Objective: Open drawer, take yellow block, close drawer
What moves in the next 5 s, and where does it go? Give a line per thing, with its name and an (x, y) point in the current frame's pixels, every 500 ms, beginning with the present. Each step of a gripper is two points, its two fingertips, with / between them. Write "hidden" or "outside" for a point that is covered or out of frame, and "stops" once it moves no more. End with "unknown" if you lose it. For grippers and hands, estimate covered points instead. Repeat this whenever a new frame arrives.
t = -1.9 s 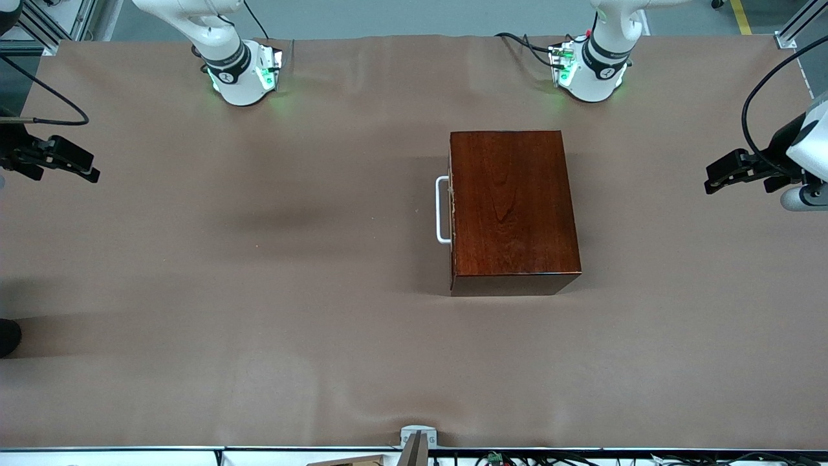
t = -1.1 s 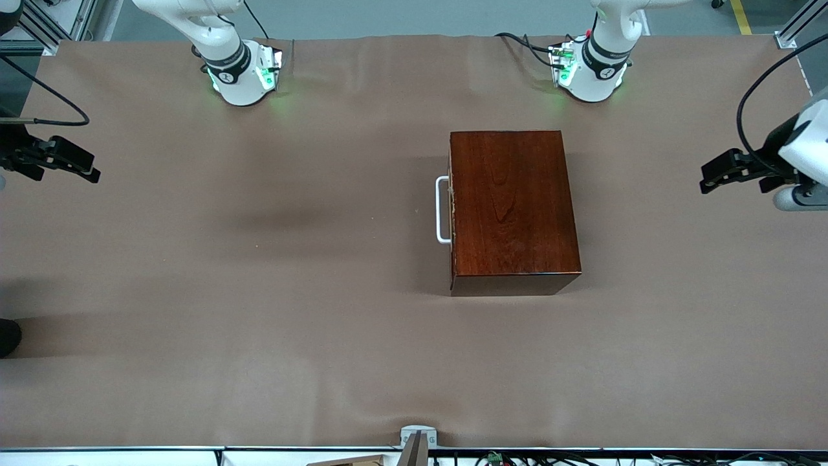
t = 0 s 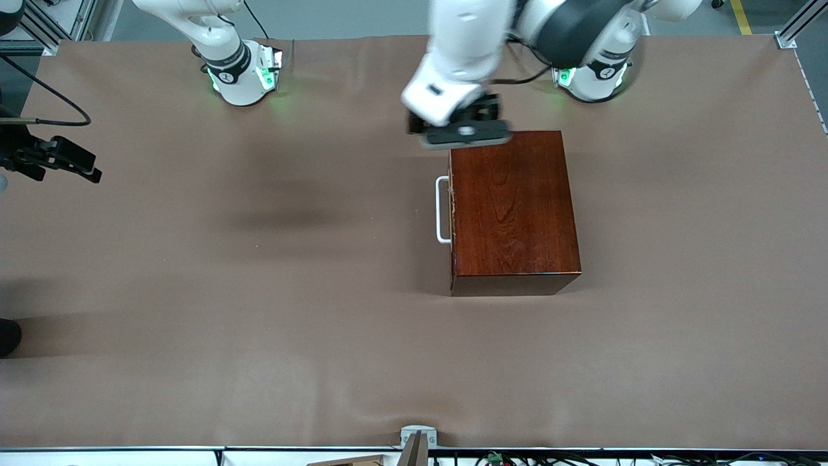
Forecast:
wooden drawer with white handle: (505, 211) (505, 211) (505, 211) (505, 211) (505, 211) (505, 211) (494, 211) (482, 211) (471, 211) (464, 211) (456, 211)
robot's left gripper: (427, 140)/(475, 135) (401, 165)/(442, 162) (399, 190)/(436, 189) (407, 200)/(443, 198) (406, 204)/(441, 203) (404, 207)/(439, 206) (391, 212)/(426, 211) (377, 210)/(413, 210) (371, 208)/(407, 208) (363, 206)/(399, 208) (354, 205)/(390, 207)

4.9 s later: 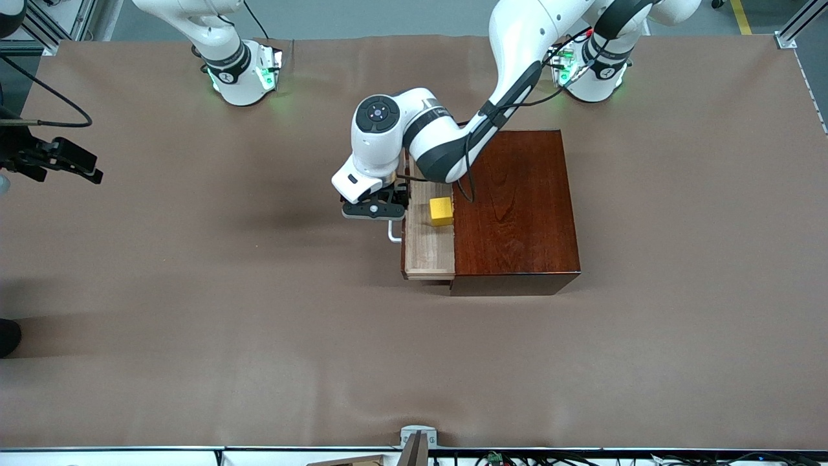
wooden drawer with white handle: (457, 211) (454, 211) (452, 211) (450, 211) (447, 211) (445, 211) stops
yellow block: (441, 211) (439, 211) (437, 211) (434, 211) (432, 211) (430, 211) stops
robot's left gripper: (355, 205)/(391, 207) (348, 204)/(384, 206) (343, 202)/(379, 206) stops
robot's right gripper: (47, 177)/(99, 179) (71, 189)/(122, 188) (89, 209)/(139, 207) (95, 211)/(143, 215) (127, 221)/(170, 234) (151, 237)/(190, 256) (161, 251)/(198, 271) (129, 267)/(160, 291) stops

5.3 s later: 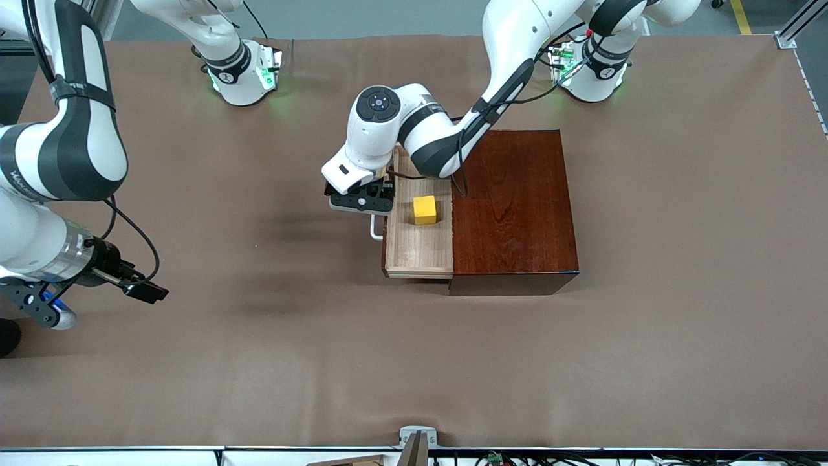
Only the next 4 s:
robot's left gripper: (337, 200)/(374, 205) (337, 201)/(374, 205) (338, 200)/(374, 205) (330, 191)/(367, 196) (333, 188)/(371, 192) (378, 148)/(423, 149) (524, 132)/(578, 139) (651, 168)/(706, 166) (683, 184)/(739, 181)
robot's right gripper: (131, 270)/(162, 294) (131, 270)/(162, 294) (131, 270)/(162, 294) (131, 270)/(162, 295) (131, 270)/(162, 295) (140, 269)/(170, 295) (193, 258)/(217, 291) (270, 229)/(288, 267) (338, 194)/(348, 234)

